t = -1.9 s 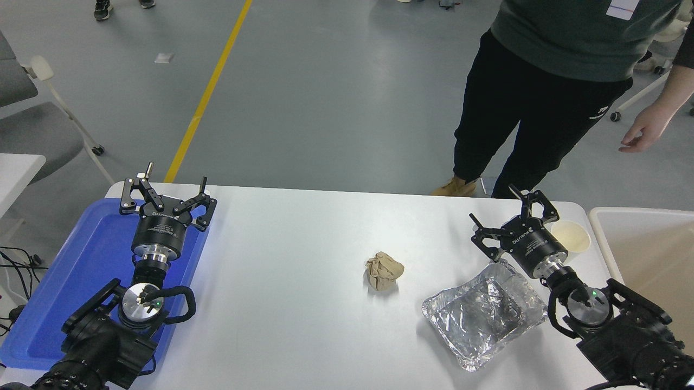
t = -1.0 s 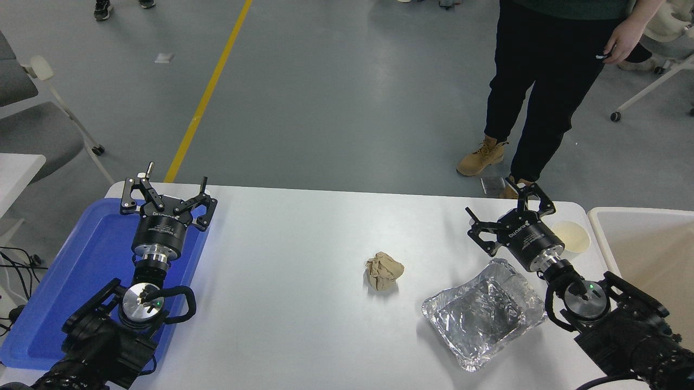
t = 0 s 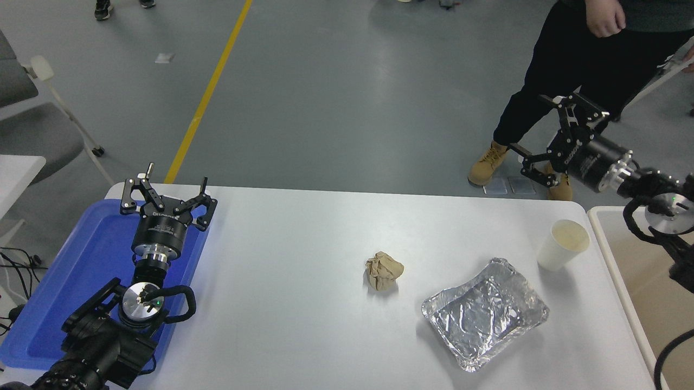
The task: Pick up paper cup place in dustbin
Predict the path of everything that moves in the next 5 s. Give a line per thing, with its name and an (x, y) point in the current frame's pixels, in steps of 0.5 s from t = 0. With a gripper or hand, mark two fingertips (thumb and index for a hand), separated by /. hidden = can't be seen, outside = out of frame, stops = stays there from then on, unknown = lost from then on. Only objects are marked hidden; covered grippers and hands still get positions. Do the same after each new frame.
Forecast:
human hand on the left: (623, 27)/(613, 36) (571, 37)/(562, 44) (583, 45)/(573, 51) (536, 41)/(528, 46) (535, 37)/(527, 42) (538, 38)/(530, 43) (537, 39)/(529, 44) (541, 42)/(533, 47) stops
human hand on the right: outside (664, 54)/(665, 64) (670, 50)/(674, 57) outside outside (673, 6)/(679, 14) (677, 6)/(681, 20) stops
robot's right gripper: (534, 101)/(507, 145) (531, 81)/(529, 130) (541, 76)/(566, 116) (549, 75)/(597, 94) (542, 162)/(598, 165) (566, 232)/(628, 228) (580, 232)/(643, 227) (607, 214)/(669, 208) (619, 218)/(675, 212) (610, 223)/(660, 214) (582, 231)/(628, 224)

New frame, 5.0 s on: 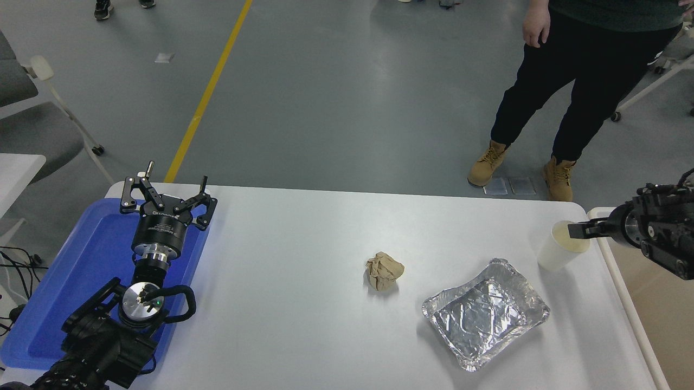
white paper cup: (564, 245) (563, 245) (566, 243) (565, 241) (563, 241) (584, 220) (614, 190) (646, 159) (664, 146) (685, 154) hidden
human hand on the left: (544, 42)/(537, 48) (544, 42)/(537, 48) (554, 45)/(545, 50) (622, 59)/(627, 68) outside outside outside outside outside outside outside
robot's right gripper: (581, 231)/(628, 224) (575, 240)/(616, 235) (577, 245)/(597, 244) (585, 247)/(585, 247) (584, 246)/(584, 246) (592, 229)/(592, 229) (634, 190)/(634, 190) (675, 151)/(675, 151) (693, 134)/(693, 134) outside outside

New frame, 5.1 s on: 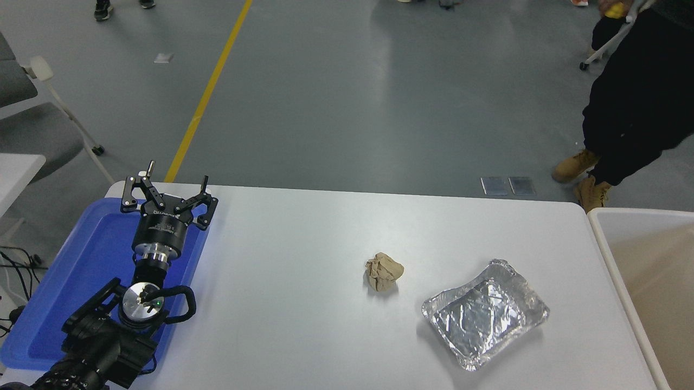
white paper cup: hidden hidden hidden (683, 282) (665, 270) (650, 247) (641, 243) hidden hidden hidden hidden
human hand on the left: outside outside outside outside outside (629, 33)/(619, 40) (596, 30)/(588, 37) (585, 38)/(576, 47) (545, 40)/(535, 48) (517, 33)/(507, 42) (544, 33)/(536, 42)
human hand on the right: outside outside outside outside outside outside outside (665, 96)/(663, 109) (674, 79)/(674, 91) (640, 53)/(637, 63) outside
robot's right gripper: outside outside outside (693, 283)/outside (667, 276)/outside (651, 241)/outside (647, 234)/(693, 254) (648, 233)/(693, 252) (649, 225)/outside (654, 210)/outside (640, 182)/(687, 195)

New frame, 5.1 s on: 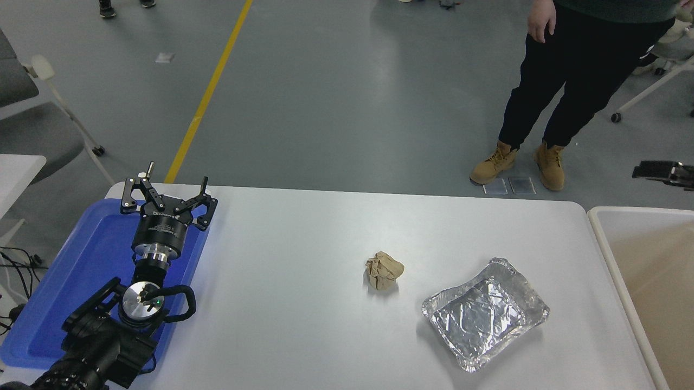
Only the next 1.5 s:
human hand on the left: (551, 34)/(543, 42) (552, 22)/(544, 29) (544, 15)/(537, 21) (527, 16)/(519, 24)
robot's right gripper: (634, 177)/(681, 189) (596, 169)/(645, 168) (556, 178)/(608, 172) (494, 193)/(546, 199)

